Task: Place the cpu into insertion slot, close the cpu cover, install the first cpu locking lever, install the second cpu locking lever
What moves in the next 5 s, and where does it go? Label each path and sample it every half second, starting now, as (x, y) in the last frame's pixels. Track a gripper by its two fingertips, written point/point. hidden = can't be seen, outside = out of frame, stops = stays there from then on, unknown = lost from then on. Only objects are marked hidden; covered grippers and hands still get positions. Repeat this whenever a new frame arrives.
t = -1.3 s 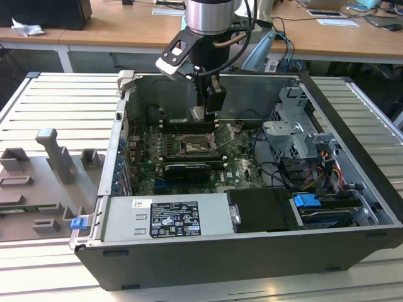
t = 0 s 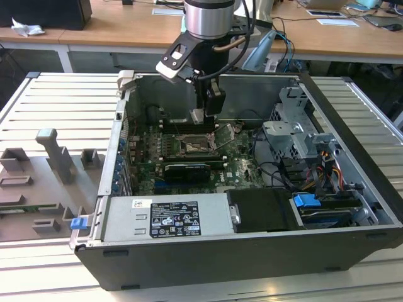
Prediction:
silver CPU chip: (201, 116) (201, 116) (201, 117) (200, 118) (200, 118) (200, 119) (200, 119) (200, 120) (200, 121) (199, 123) (199, 125)
gripper: (208, 125)/(202, 112) (208, 126)/(202, 112) (208, 126)/(202, 113) (208, 127)/(202, 114) (208, 127)/(202, 114) (208, 128)/(202, 114) (207, 128)/(202, 115) (207, 129)/(202, 115) (207, 129)/(201, 116) (207, 132)/(201, 118) (206, 135)/(201, 121)

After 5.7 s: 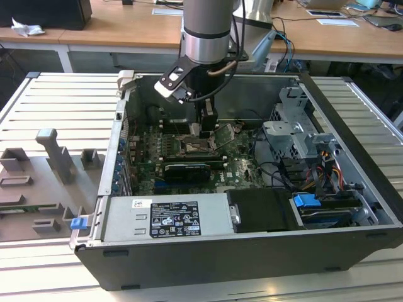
silver CPU chip: (198, 129) (198, 131) (198, 135) (198, 136) (197, 138) (196, 140) (196, 141) stops
gripper: (204, 140)/(201, 127) (204, 142)/(201, 129) (203, 145)/(200, 132) (201, 147)/(198, 134) (201, 147)/(198, 134) (200, 149)/(197, 136) (199, 151)/(197, 138) stops

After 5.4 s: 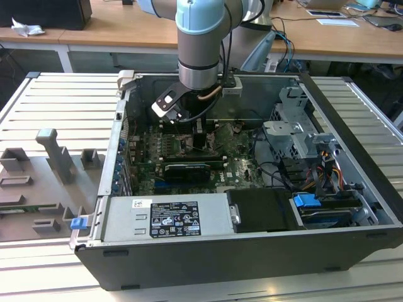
gripper: (198, 154)/(196, 139) (198, 153)/(196, 138) (198, 148)/(197, 140) (197, 143)/(197, 143) (197, 142)/(197, 142) (198, 141)/(198, 140) (198, 140)/(198, 139) (198, 135)/(198, 135) (198, 134)/(198, 133) stops

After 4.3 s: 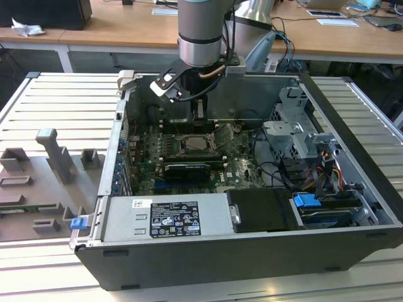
gripper: (198, 133)/(198, 133) (198, 131)/(198, 131) (198, 129)/(198, 129) (198, 128)/(198, 128) (198, 126)/(198, 126) (198, 125)/(198, 125) (199, 123)/(198, 123) (199, 123)/(199, 122) stops

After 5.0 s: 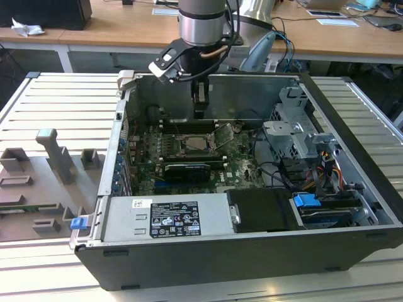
gripper: (199, 120)/(199, 120) (199, 117)/(199, 117) (201, 116)/(201, 115) (202, 116)/(202, 116) (202, 116)/(202, 116) (202, 117)/(202, 117) (206, 121)/(206, 121) (209, 124)/(209, 123) (211, 124)/(211, 124) (213, 124)/(213, 124) (214, 125)/(214, 124)

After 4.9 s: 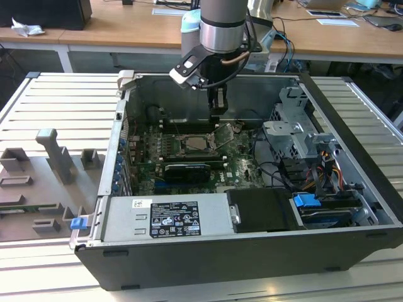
gripper: (214, 125)/(214, 124) (216, 125)/(216, 124) (221, 125)/(221, 125) (222, 127)/(222, 127) (223, 127)/(223, 127) (224, 128)/(224, 128) (227, 129)/(227, 129) (234, 130)/(234, 130) (238, 130)/(238, 130) (241, 131)/(241, 131) (240, 133)/(240, 133)

